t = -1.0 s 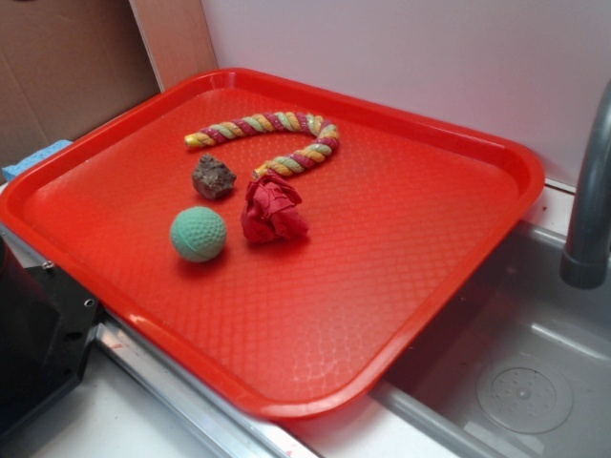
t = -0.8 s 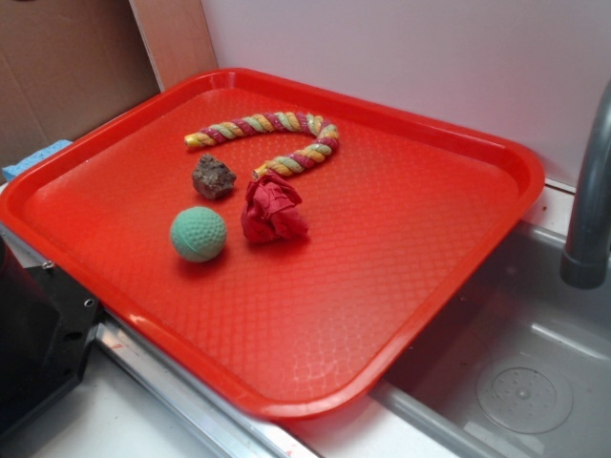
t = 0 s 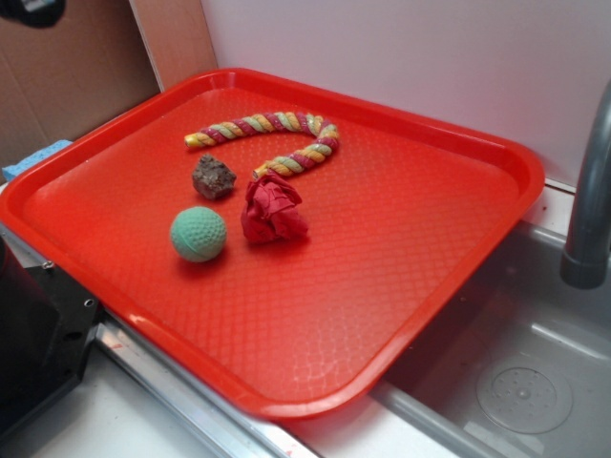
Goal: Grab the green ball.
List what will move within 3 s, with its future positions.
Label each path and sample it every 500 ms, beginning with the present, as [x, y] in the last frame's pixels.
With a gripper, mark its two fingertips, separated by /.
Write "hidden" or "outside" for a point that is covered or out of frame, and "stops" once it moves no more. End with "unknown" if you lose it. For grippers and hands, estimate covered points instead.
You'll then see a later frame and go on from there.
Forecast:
green dimpled ball: [199, 235] [199, 235] [199, 235] [199, 235] [195, 225] [177, 185] [126, 60]
robot's right gripper: outside/[43, 17] [56, 88]/[112, 106] [133, 168]/[184, 192] [172, 218]/[214, 250] [191, 240]/[225, 266] [179, 215]/[202, 233] [129, 81]/[156, 87]

